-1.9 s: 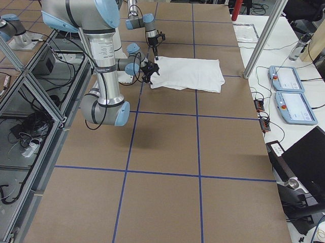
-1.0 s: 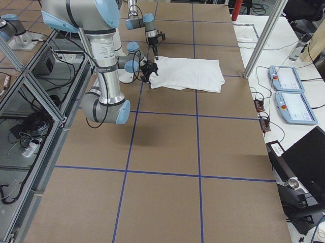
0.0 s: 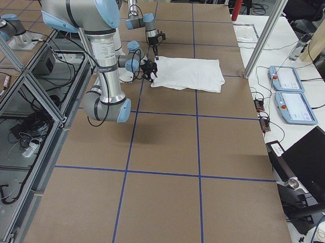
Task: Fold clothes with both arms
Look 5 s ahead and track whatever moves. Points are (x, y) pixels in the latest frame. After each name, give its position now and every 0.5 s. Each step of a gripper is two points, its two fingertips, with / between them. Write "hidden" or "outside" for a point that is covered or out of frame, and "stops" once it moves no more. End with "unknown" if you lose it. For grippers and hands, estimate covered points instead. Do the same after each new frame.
white cloth garment: (187, 74) (183, 72) (178, 70) (174, 68) (175, 69) (178, 70) (179, 71) stops
robot's left gripper: (158, 60)/(158, 61) (158, 60)/(158, 60) (156, 54)/(156, 54) (149, 36)/(149, 36) (162, 39)/(162, 39) (181, 45)/(181, 46) (190, 55)/(190, 55) (191, 56)/(191, 56) (199, 44)/(197, 48) (200, 41)/(197, 46) (200, 41)/(197, 46)
robot's right gripper: (157, 78)/(153, 82) (156, 80)/(156, 80) (156, 72)/(155, 72) (150, 58)/(150, 58) (160, 57)/(160, 57) (177, 61)/(176, 61) (187, 69)/(187, 69) (189, 72)/(188, 72) (188, 64)/(183, 71) (193, 65)/(187, 73) (199, 71)/(193, 78)

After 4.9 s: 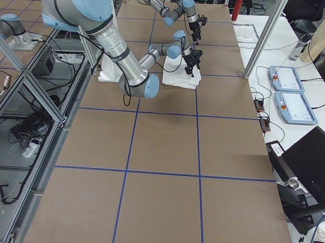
robot's left gripper: (200, 41)/(197, 46) (200, 41)/(197, 46) (199, 41)/(197, 46) (199, 41)/(197, 46) (197, 42)/(195, 47) (189, 52)/(187, 57) (191, 57)/(190, 63) (202, 53)/(202, 59) (210, 43)/(210, 49) (205, 24)/(202, 30) (201, 3)/(197, 8)
robot's right gripper: (199, 70)/(193, 77) (196, 73)/(192, 79) (196, 76)/(195, 77) (199, 81)/(198, 81) (202, 75)/(199, 80) (203, 72)/(200, 79) (201, 73)/(199, 81) (201, 74)/(198, 82) (201, 73)/(198, 81) (201, 79)/(200, 89) (199, 104)/(202, 117)

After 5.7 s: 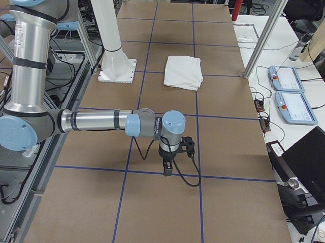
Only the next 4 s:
robot's left gripper: outside/(189, 0) outside outside outside/(177, 0) stops
robot's right gripper: (164, 156)/(166, 173) (158, 158)/(159, 175) (160, 156)/(162, 173) (160, 156)/(162, 174) (160, 157)/(161, 175) stops

